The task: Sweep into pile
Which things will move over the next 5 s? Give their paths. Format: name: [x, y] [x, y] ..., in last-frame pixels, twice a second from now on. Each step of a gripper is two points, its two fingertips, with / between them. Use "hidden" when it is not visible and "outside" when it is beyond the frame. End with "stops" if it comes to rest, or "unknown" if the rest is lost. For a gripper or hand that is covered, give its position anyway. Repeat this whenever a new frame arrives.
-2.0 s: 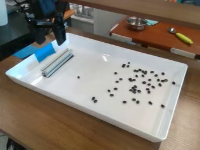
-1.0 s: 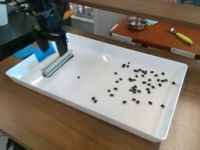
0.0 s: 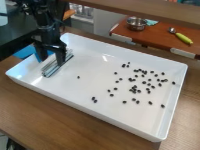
silver aluminium bar: [57, 63] [62, 66] [66, 69] [80, 76] [96, 80] [113, 86] [132, 95] [152, 104] [127, 83] [92, 53] [85, 56]
black beans: [137, 84] [137, 84] [137, 84] [137, 84] [138, 84] [142, 85] [148, 86] [154, 87] stops
black robot gripper: [44, 60]/[61, 65] [51, 64]/[65, 68] [59, 68]/[68, 72] [73, 74]/[82, 78] [90, 79]/[99, 83] [107, 86]/[118, 90] [126, 96]/[138, 101] [145, 105]/[158, 112] [120, 83]/[132, 88] [83, 52]/[94, 55] [77, 54]/[87, 56]

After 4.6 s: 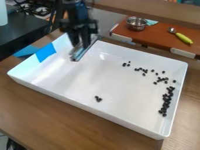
silver aluminium bar: [85, 48] [86, 58] [91, 64] [104, 66] [120, 72] [131, 77] [138, 78] [150, 82] [147, 79] [115, 65] [88, 72]
black beans: [155, 88] [155, 88] [155, 87] [155, 87] [156, 86] [158, 87] [159, 87] [162, 87] stops
black robot gripper: [76, 46]/[86, 48] [78, 56]/[87, 58] [84, 63]/[93, 66] [98, 65]/[107, 68] [114, 70]/[123, 74] [126, 76]/[135, 80] [132, 77]/[142, 81] [144, 80]/[154, 84] [142, 77]/[152, 82] [108, 63]/[118, 66] [83, 70]/[91, 74]

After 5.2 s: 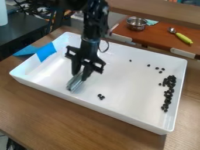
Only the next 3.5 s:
silver aluminium bar: [79, 78] [91, 85] [105, 93] [122, 96] [143, 99] [159, 97] [140, 72] [108, 65]
black beans: [163, 87] [163, 87] [163, 88] [165, 87] [166, 87] stops
black robot gripper: [75, 75]/[83, 80] [85, 83]/[95, 88] [99, 92]/[110, 97] [117, 94]/[128, 97] [137, 96]/[149, 98] [152, 95]/[165, 96] [134, 73]/[147, 73] [103, 64]/[114, 65]

